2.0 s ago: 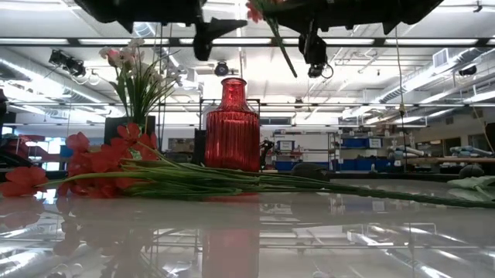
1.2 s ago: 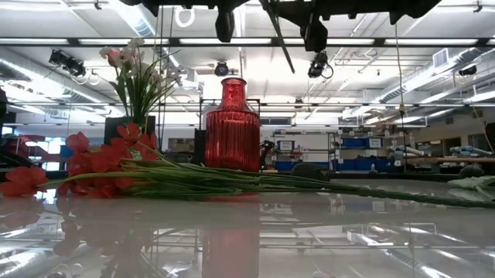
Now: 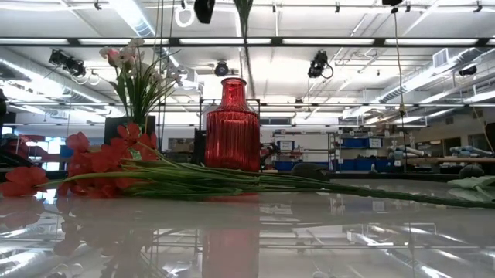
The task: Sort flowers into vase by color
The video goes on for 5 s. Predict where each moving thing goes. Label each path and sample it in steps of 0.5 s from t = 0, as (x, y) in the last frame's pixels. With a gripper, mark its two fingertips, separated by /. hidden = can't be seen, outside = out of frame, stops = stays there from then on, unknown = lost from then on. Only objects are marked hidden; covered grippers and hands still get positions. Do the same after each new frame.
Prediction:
red flower bunch: (244, 23) (244, 27) (233, 35) (234, 39) (236, 42) (239, 45) (241, 48) stops
red ribbed glass vase: (233, 137) (233, 137) (233, 137) (231, 137) (228, 138) (224, 138) stops
dark tulip with pale leaves: (473, 185) (473, 185) (473, 185) (473, 185) (473, 185) (473, 185) (473, 185) (473, 185) (473, 185) (467, 184) (407, 154)
robot's left gripper: outside outside outside outside outside (219, 6)/outside (159, 18)/outside (133, 63)/(127, 43) (127, 69)/(117, 51) (113, 72)/(101, 56) (134, 48)/(129, 25)
robot's right gripper: outside outside outside outside outside/(372, 11) (379, 55)/(388, 66) (415, 108)/(429, 112) (467, 145)/(487, 143) (474, 192)/outside (474, 192)/(476, 192) (387, 150)/(388, 151)

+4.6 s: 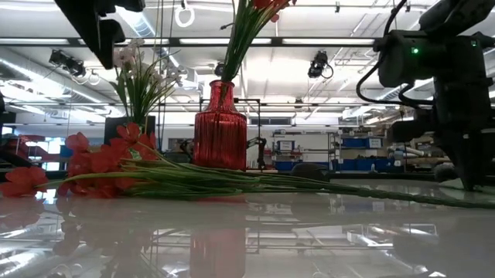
dark tulip with pale leaves: (466, 184) (393, 147) (297, 54) (264, 23) (261, 23) (259, 27) (220, 21) (190, 22) (200, 29) (217, 30) (213, 38)
robot's left gripper: (110, 70)/(97, 53) (154, 38)/(153, 14) (214, 20)/outside outside outside outside outside outside outside outside outside
robot's right gripper: (473, 191)/(476, 191) (367, 134)/(368, 134) (293, 36)/(294, 36) outside outside outside outside outside outside outside outside

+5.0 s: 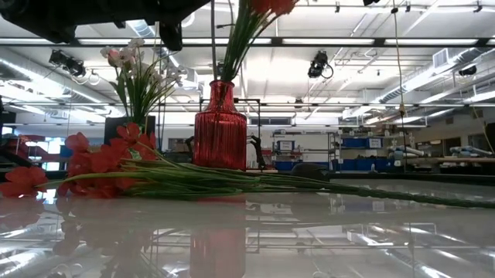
dark tulip with pale leaves: (213, 37) (209, 46) (210, 50) stops
dark tulip with green leaves: (255, 176) (255, 176) (255, 176) (255, 176) (255, 176) (255, 176) (255, 176) (257, 176) (258, 165) (247, 81) (244, 12)
robot's left gripper: outside (220, 25)/(213, 1) (181, 56)/(157, 32) (164, 65)/(150, 57) (187, 65)/(180, 61) (213, 125)/(202, 121) (220, 169)/(202, 168) (225, 187)/(214, 189) (226, 175)/(226, 175) (249, 82)/(249, 81) (265, 13)/(265, 13)

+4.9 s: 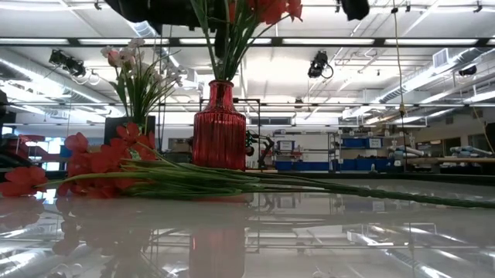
dark tulip with green leaves: (244, 12) hidden hidden hidden hidden hidden hidden hidden hidden (189, 35) (201, 31)
robot's left gripper: (264, 17)/(264, 17) outside (269, 6)/outside (269, 17)/outside (273, 22)/(274, 10) (275, 14)/(275, 13) (273, 10)/(273, 10) (256, 10)/(257, 10) (219, 18)/(219, 18) outside outside
robot's right gripper: outside outside outside outside outside/(264, 1) outside/(264, 2) outside/(264, 4) outside outside outside outside

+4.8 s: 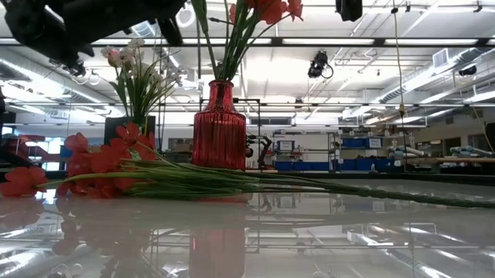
dark tulip with green leaves: (198, 32) (207, 29) (207, 35) (209, 39) (210, 44) stops
long-stemmed red flower bunch: (193, 178) (193, 178) (193, 178) (193, 178) (193, 178) (193, 178) (193, 178) (193, 178) (194, 178) (172, 78) (155, 3)
robot's left gripper: outside outside outside outside (226, 32)/(216, 9) (189, 73)/(176, 48) (150, 88)/(137, 68) (149, 94)/(138, 81) (155, 89)/(149, 82) (153, 81)/(151, 70) (152, 19)/outside
robot's right gripper: outside outside outside outside outside (314, 3)/(316, 20) (295, 55)/(297, 80) (269, 156)/(279, 171) (269, 193)/(277, 201) (300, 121)/(301, 124) outside

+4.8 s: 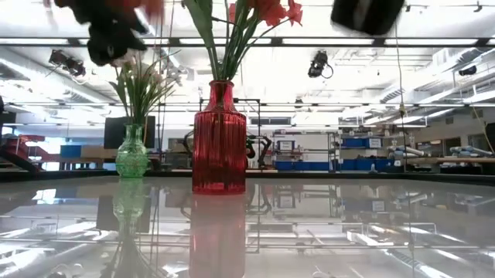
red ribbed glass vase: (220, 139) (220, 139) (220, 139) (220, 139) (220, 139) (220, 139) (220, 139) (220, 139) (220, 139) (220, 139) (233, 140)
dark tulip with pale leaves: (210, 51) (210, 51) (210, 51) (210, 51) (210, 51) (210, 51) (210, 51) (210, 51) (210, 51) (210, 51) (222, 52)
dark tulip with green leaves: (209, 46) (209, 46) (209, 46) (209, 46) (209, 46) (209, 46) (209, 46) (209, 46) (209, 46) (209, 46) (220, 47)
long-stemmed red flower bunch: (155, 3) hidden hidden hidden (312, 2) hidden (240, 14) (236, 26) (235, 36) (226, 35) (234, 37)
robot's left gripper: (146, 51)/(146, 36) outside outside outside outside outside outside outside outside outside outside
robot's right gripper: outside outside outside outside outside outside outside/(306, 3) (305, 14)/(310, 25) (306, 16)/(310, 26) stops

